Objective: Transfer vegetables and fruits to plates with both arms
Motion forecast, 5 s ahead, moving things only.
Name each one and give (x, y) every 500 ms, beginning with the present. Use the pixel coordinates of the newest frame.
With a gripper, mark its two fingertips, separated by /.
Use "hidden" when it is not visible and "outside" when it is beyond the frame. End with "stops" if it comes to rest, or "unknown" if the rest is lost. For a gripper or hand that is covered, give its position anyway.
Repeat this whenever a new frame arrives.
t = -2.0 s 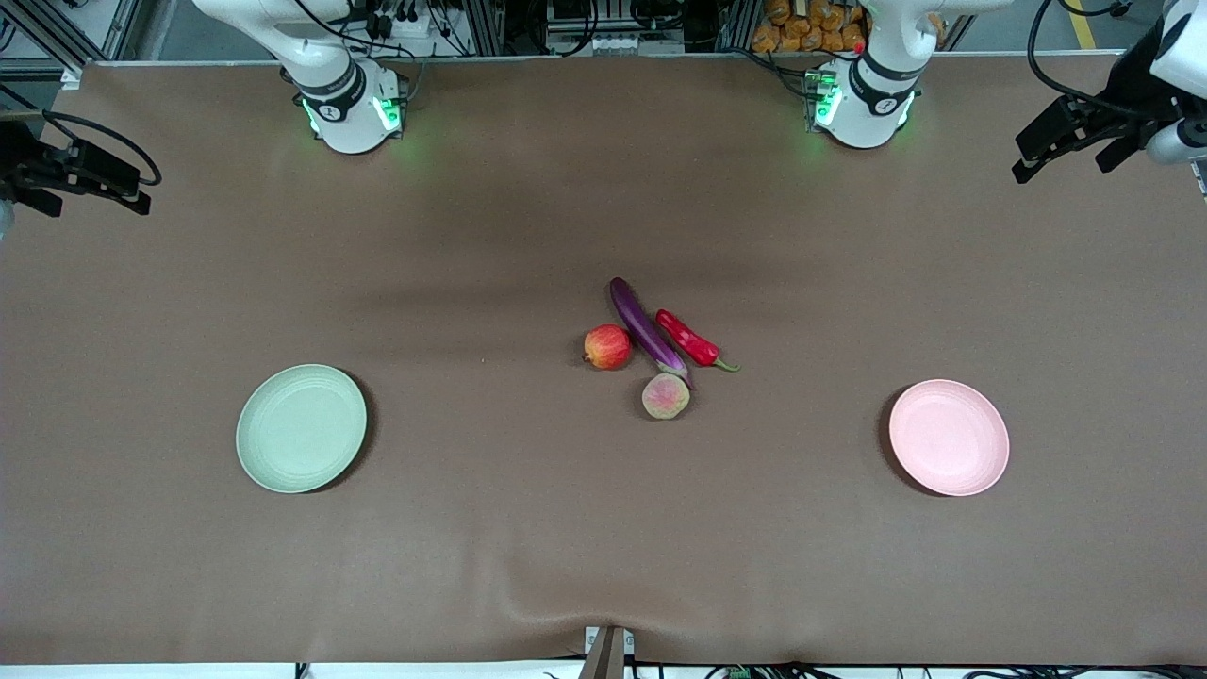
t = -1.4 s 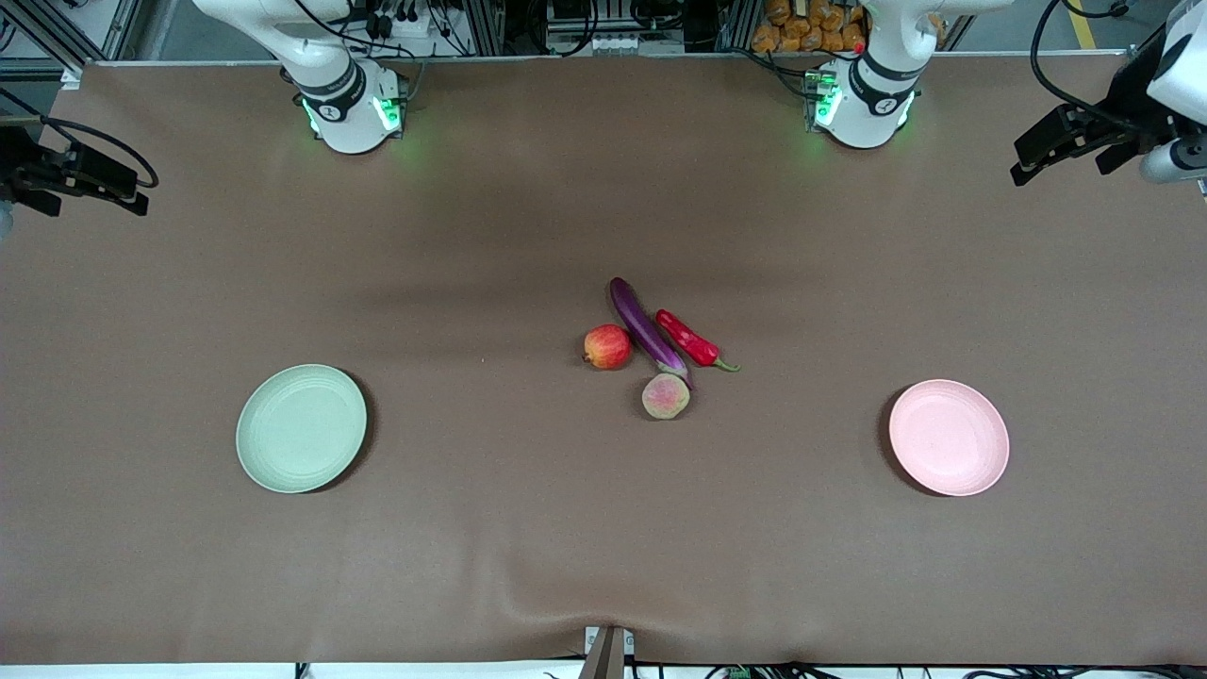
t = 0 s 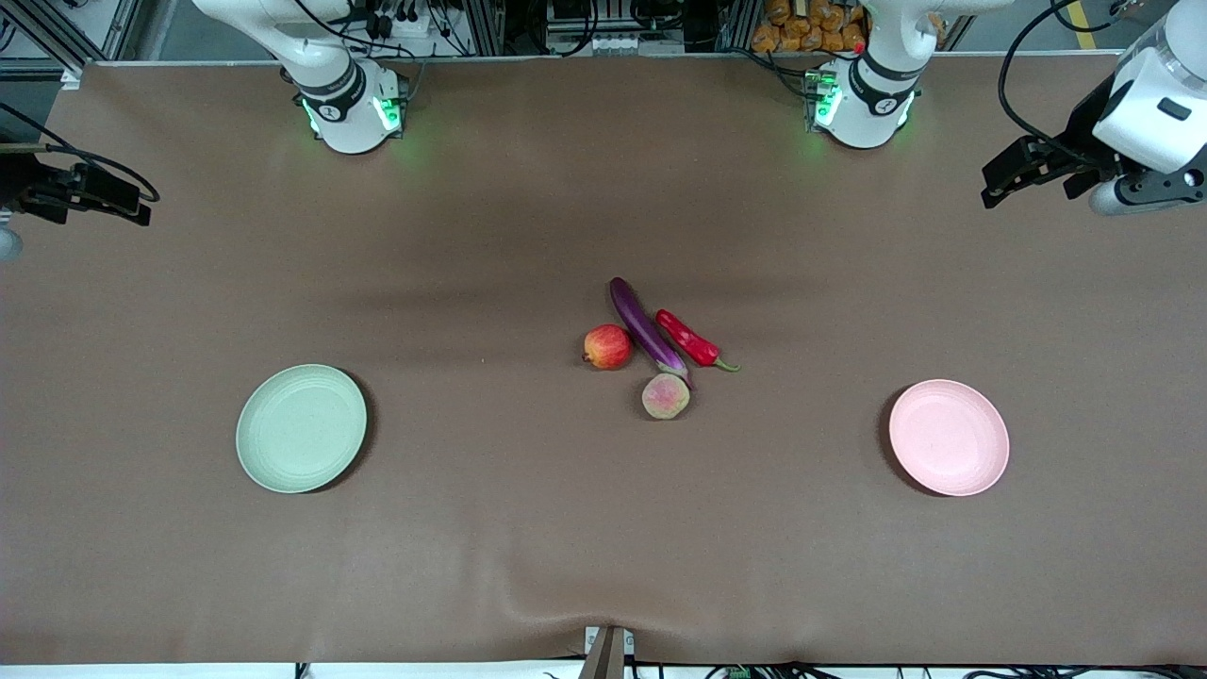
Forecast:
red chili pepper: (690, 341) (690, 341) (690, 341) (690, 341) (690, 341) (690, 341) (690, 341) (690, 341) (690, 341) (776, 353) (853, 369)
robot's left gripper: (986, 203)/(1063, 192) (955, 231)/(1028, 221) (879, 262)/(946, 245) (809, 299)/(872, 284) (749, 333)/(805, 312) (716, 367)/(760, 338) (711, 364)/(737, 324) (704, 369)/(724, 327) (703, 366)/(720, 330) (749, 373)/(761, 354) (889, 402)/(905, 385)
robot's right gripper: (71, 217)/(147, 218) (76, 214)/(151, 215) (135, 231)/(206, 229) (233, 256)/(288, 272) (313, 304)/(347, 332) (423, 374)/(446, 416) (519, 384)/(538, 431) (549, 327)/(574, 368) (573, 327)/(594, 369) (588, 318)/(611, 358) (589, 330)/(609, 366)

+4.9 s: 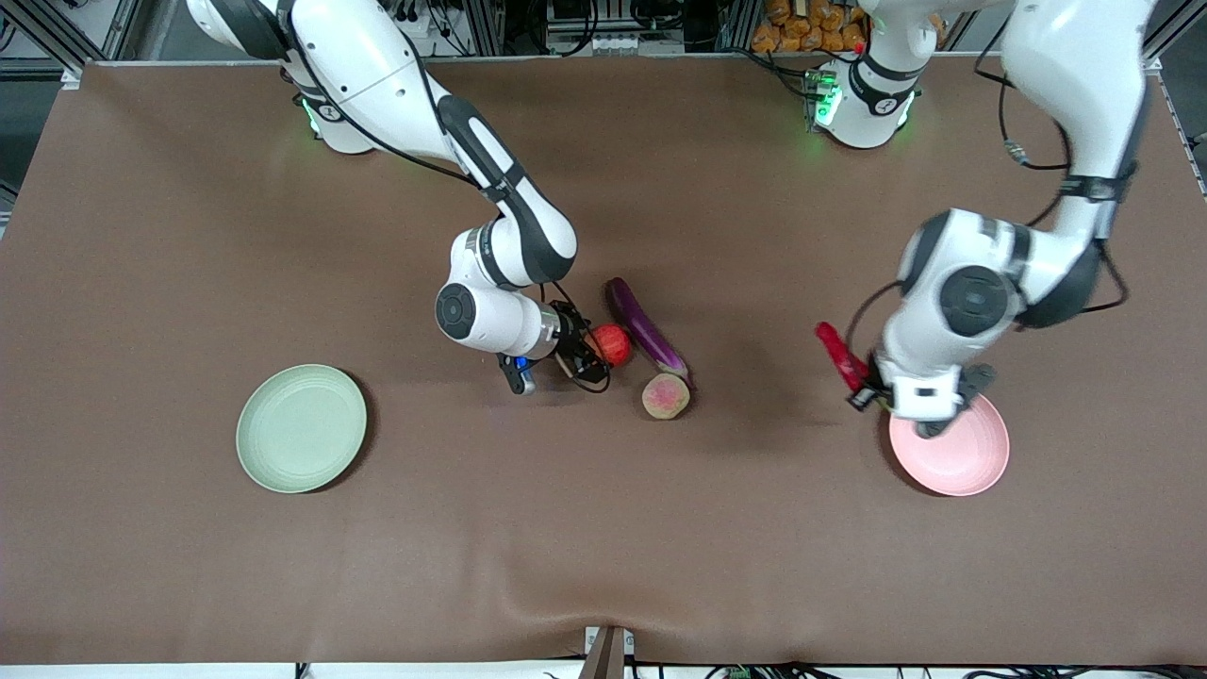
red pomegranate: (609, 345) (514, 357) (419, 369) (315, 394) (285, 409) (276, 409) (279, 404) hidden hidden (279, 404) (279, 404)
red chili pepper: (845, 362) (889, 396) (934, 431) (960, 443) (950, 453) stops
robot's left gripper: (857, 394)/(872, 377) (940, 448)/(953, 430) (960, 476)/(972, 459) (977, 476)/(992, 459) (933, 481)/(968, 447) (740, 433)/(768, 387) (634, 383)/(649, 333) (627, 382)/(638, 334) (632, 372)/(646, 327) (628, 337)/(654, 297) (624, 331)/(652, 297)
robot's right gripper: (587, 326)/(608, 365) (575, 350)/(591, 382) (426, 358)/(454, 386) (291, 398)/(326, 408) (252, 422)/(290, 419) (258, 408)/(303, 405) (343, 380)/(385, 400) (406, 379)/(434, 414) (443, 382)/(465, 421) (468, 389)/(487, 431) (501, 396)/(518, 438)

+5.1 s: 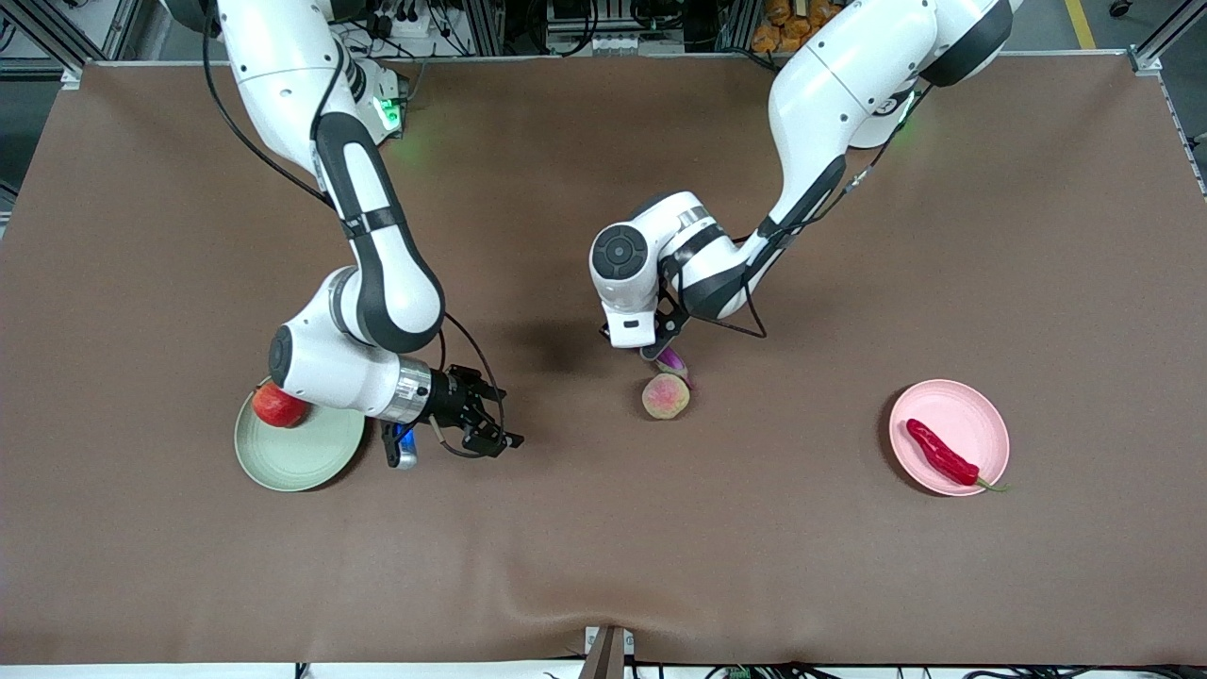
purple eggplant: (647, 330) (647, 330) (689, 346) (809, 371) (911, 403) (979, 427) (974, 434) (968, 441) stops
pink-yellow peach: (666, 396) (666, 396) (670, 402) (670, 402) (670, 402) (670, 403) (671, 405) (673, 408) (653, 412) (562, 404) (449, 390)
robot's left gripper: (624, 330)/(650, 299) (629, 328)/(641, 313) (670, 340)/(682, 325) (792, 365)/(807, 350) (910, 409)/(926, 396) (979, 419)/(993, 404) (968, 435)/(977, 419) (959, 439)/(972, 418) (943, 450)/(975, 410) (955, 435)/(1006, 406) (983, 377)/(1051, 358)
robot's right gripper: (504, 398)/(520, 440) (521, 402)/(535, 446) (540, 408)/(551, 453) (601, 410)/(608, 457) (647, 386)/(651, 432) (659, 382)/(660, 428) (665, 382)/(666, 427) (670, 386)/(671, 420) (648, 397)/(653, 434) (547, 389)/(562, 428) (429, 382)/(451, 412)

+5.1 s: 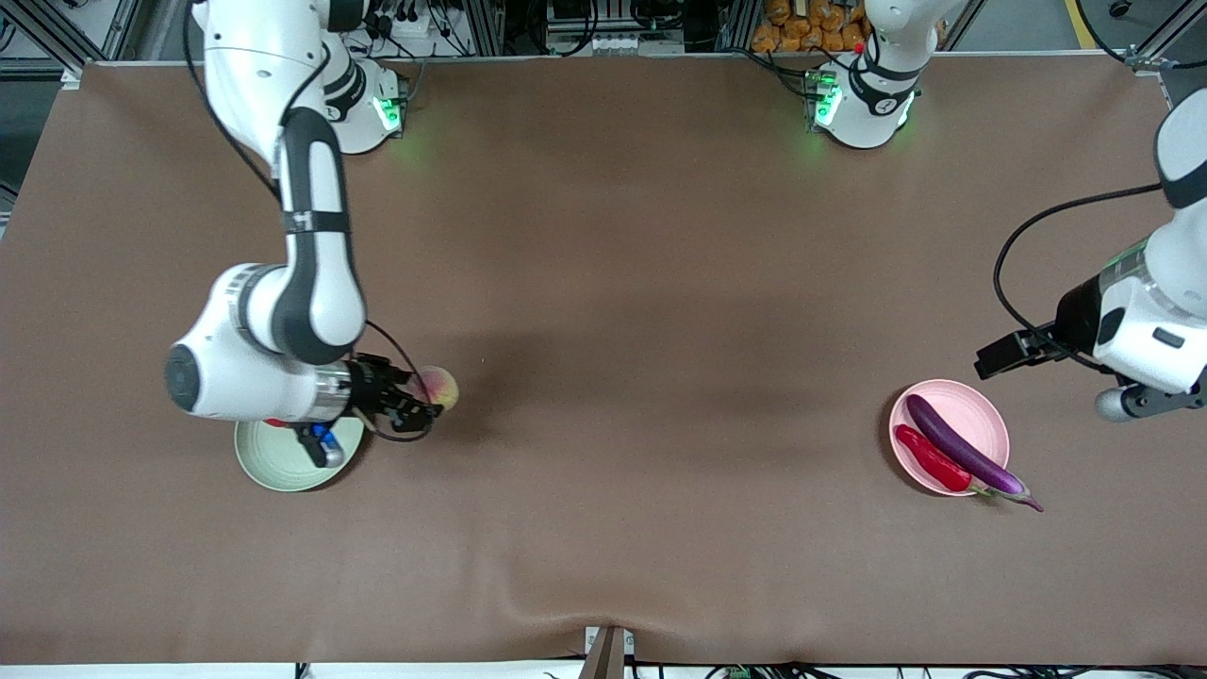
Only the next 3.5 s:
pink-yellow peach: (436, 389) (327, 388) (295, 403) (312, 433) (321, 447) stops
robot's left gripper: (983, 372)/(1050, 353) (991, 333)/(1059, 314) (1015, 268)/(1091, 249) (1035, 237)/(1108, 215) stops
robot's right gripper: (416, 380)/(439, 409) (286, 382)/(314, 397) (287, 408)/(316, 417) (285, 421)/(323, 429) (278, 396)/(320, 401) (195, 346)/(247, 344) (74, 256)/(152, 250) (46, 222)/(126, 219)

